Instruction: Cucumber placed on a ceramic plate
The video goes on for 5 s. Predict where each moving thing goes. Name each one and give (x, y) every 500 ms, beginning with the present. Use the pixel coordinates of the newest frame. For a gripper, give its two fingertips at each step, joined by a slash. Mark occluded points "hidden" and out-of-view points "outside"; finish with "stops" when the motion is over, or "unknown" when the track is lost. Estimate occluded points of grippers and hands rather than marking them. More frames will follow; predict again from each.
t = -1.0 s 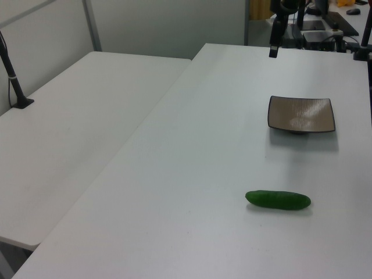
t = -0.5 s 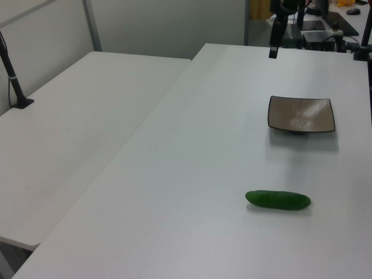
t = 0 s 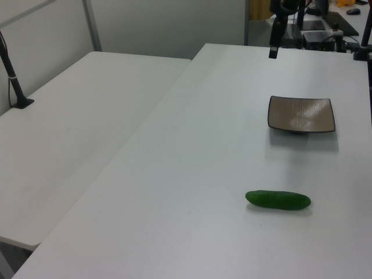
green cucumber: (278, 200) (278, 200) (278, 200) (278, 200) (278, 200) (278, 200) (278, 200) (278, 201) (277, 201) (273, 181) (278, 142)
gripper: (278, 48)/(273, 59) (277, 51)/(272, 61) (275, 71)/(271, 82) (281, 102)/(280, 117) (286, 145)/(286, 164) (287, 171)/(287, 194) (286, 186)/(287, 211) (283, 193)/(284, 216) (283, 200)/(284, 211) (277, 184)/(277, 194) (282, 146)/(280, 156)

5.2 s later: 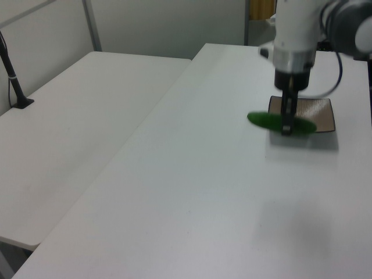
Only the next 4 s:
green cucumber: (282, 123) (285, 84) (294, 76) (299, 96) (297, 109) (296, 114) stops
gripper: (287, 125)/(286, 134) (289, 86)/(289, 92) (301, 79)/(300, 85) (305, 97)/(304, 104) (302, 113)/(301, 119) (301, 109)/(299, 121) (295, 78)/(293, 92) (292, 47)/(288, 60) (294, 41)/(288, 52)

